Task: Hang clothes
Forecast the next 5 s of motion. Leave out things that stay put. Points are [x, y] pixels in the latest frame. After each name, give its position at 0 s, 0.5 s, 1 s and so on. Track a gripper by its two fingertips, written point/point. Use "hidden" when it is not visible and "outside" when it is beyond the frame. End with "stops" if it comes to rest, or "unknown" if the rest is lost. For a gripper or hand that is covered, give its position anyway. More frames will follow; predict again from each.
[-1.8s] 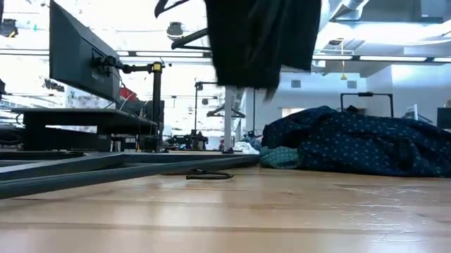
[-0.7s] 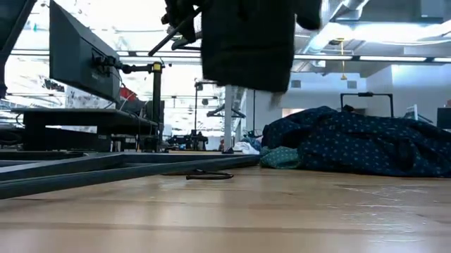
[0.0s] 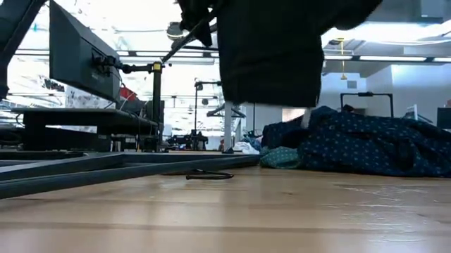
dark trousers: [275, 42] [271, 29] [267, 16] [271, 11] [289, 18] [307, 25] [321, 67] [354, 82] [360, 99] [360, 101] [361, 104]
black hanger: [215, 11] [219, 18] [223, 25] [220, 25] [207, 14] [194, 4] [197, 1] [197, 1] hidden hidden hidden
left gripper: [210, 46]/[206, 44] [205, 61]/[202, 57] [201, 75]/[198, 71] [197, 74]/[193, 69] [193, 49]/[189, 46] [189, 24]/[185, 22] [167, 14]/[164, 13] [170, 13]/[166, 13] [174, 8]/[171, 8] outside outside

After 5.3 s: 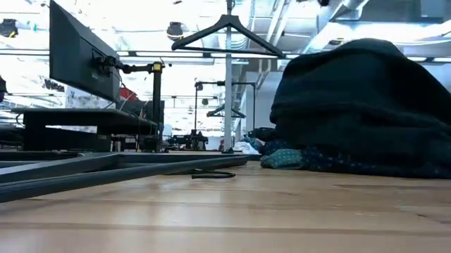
black hanger: hidden hidden hidden hidden [238, 26] [233, 30] [231, 32] stops
black hanger: [109, 170] [109, 170] [109, 170] [109, 170] [109, 170] [109, 170] [109, 170] [109, 170] [109, 170] [112, 131] [157, 69]
left gripper: outside outside outside outside [161, 18]/[158, 17] [157, 25]/[153, 26] [156, 60]/[152, 60] [160, 111]/[155, 110] [163, 163]/[158, 159] [161, 133]/[157, 129] [188, 62]/[185, 60]
right gripper: outside outside outside outside [278, 14]/[278, 18] [293, 14]/[296, 23] [300, 10]/[304, 25] [298, 6]/[303, 25] [296, 1]/[302, 25] [298, 1]/[304, 27] [284, 10]/[286, 34]

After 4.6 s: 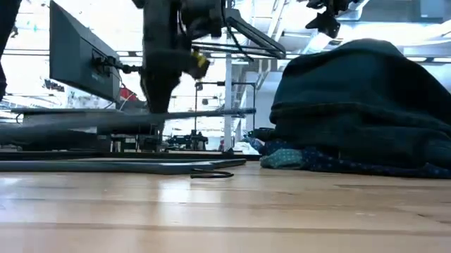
black hanger: [113, 122] [168, 56] [170, 59] [176, 61] [188, 54] [211, 34] [233, 14] [235, 13] [241, 15] [233, 23] [226, 30]
left gripper: [160, 125]/[156, 121] [195, 46]/[192, 44] [195, 51]/[191, 49] [196, 52]/[192, 50] [197, 52]/[193, 50] outside outside outside outside outside [150, 43]/[157, 40]
right gripper: [298, 1]/[305, 27] [280, 13]/[281, 35] [257, 4]/[258, 28] [249, 11]/[250, 24] [250, 15]/[251, 19] [257, 7]/[259, 9] [264, 0]/[266, 0] [264, 0]/[266, 0] outside [286, 0]/[292, 6] [294, 0]/[304, 8]

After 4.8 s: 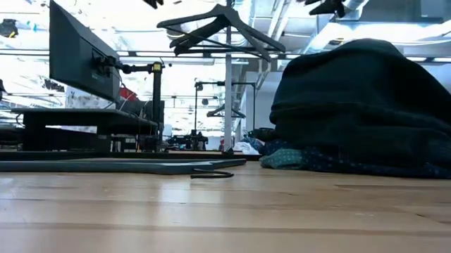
black hanger: [220, 30] [235, 30] [227, 30] stops
black hanger: [123, 167] [123, 167] [123, 167] [120, 158] [117, 150] [88, 175] [44, 207] [21, 211] stops
left gripper: [156, 8]/[162, 5] [142, 96]/[149, 93] [118, 135]/[125, 129] [115, 142]/[122, 137] [113, 148]/[118, 145] outside outside outside outside outside [0, 144]/[0, 126]
right gripper: [296, 1]/[309, 13] [290, 0]/[296, 1] [292, 0]/[297, 2] [293, 0]/[298, 4] [294, 0]/[298, 6] [294, 0]/[298, 6] [294, 0]/[299, 7] [295, 0]/[299, 10] [295, 0]/[298, 15] [295, 0]/[297, 20] [295, 1]/[296, 24]

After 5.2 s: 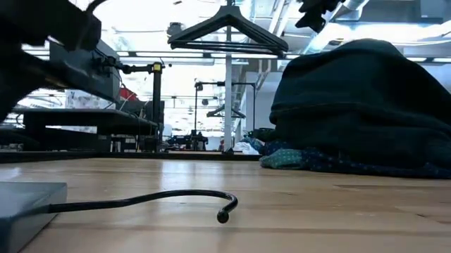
dark trousers: [361, 105] [361, 105] [361, 105] [361, 105] [361, 105] [360, 105] [353, 107] [347, 108] stops
black hanger: [21, 211] [21, 212] [25, 209] [39, 164] [60, 163] [74, 184] [74, 184] [74, 184] [74, 184] [80, 181] [116, 158]
left gripper: [0, 144]/[0, 126] [0, 176]/[0, 158] [0, 176]/[0, 165] [0, 114]/[0, 107] [12, 79]/[15, 75] [61, 83]/[68, 81] [36, 82]/[41, 81] [0, 110]/[3, 108] [0, 138]/[4, 136] [6, 173]/[7, 170] [46, 179]/[52, 175]
right gripper: [295, 1]/[295, 26] [295, 1]/[295, 26] [295, 1]/[295, 26] [295, 0]/[294, 25] [294, 1]/[293, 26] [285, 9]/[284, 34] [245, 18]/[249, 48] [193, 47]/[207, 81] [142, 127]/[175, 162] [127, 144]/[164, 180] [105, 138]/[139, 179]

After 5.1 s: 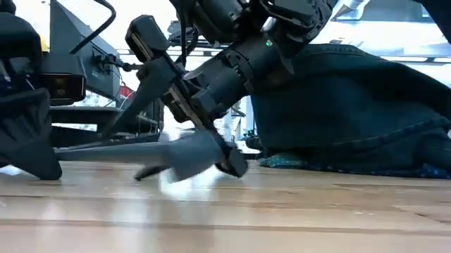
black hanger: [123, 153] [101, 160] [132, 134] [197, 71] [222, 29] [227, 21] [227, 20] [216, 10] [216, 5] [226, 6] [236, 4]
left gripper: [54, 180]/[61, 176] [53, 181]/[61, 177] [51, 127]/[60, 123] [56, 48]/[64, 44] outside outside [180, 23]/[176, 19] [173, 15]/[169, 11] outside outside outside
right gripper: [101, 137]/[135, 179] [102, 139]/[130, 171] [156, 117]/[169, 137] [236, 61]/[239, 72] [262, 31]/[264, 38] [267, 25]/[269, 32] [268, 24]/[270, 32] [272, 11]/[273, 23] [278, 2]/[279, 15] [282, 5]/[282, 17] [283, 18]/[285, 29]

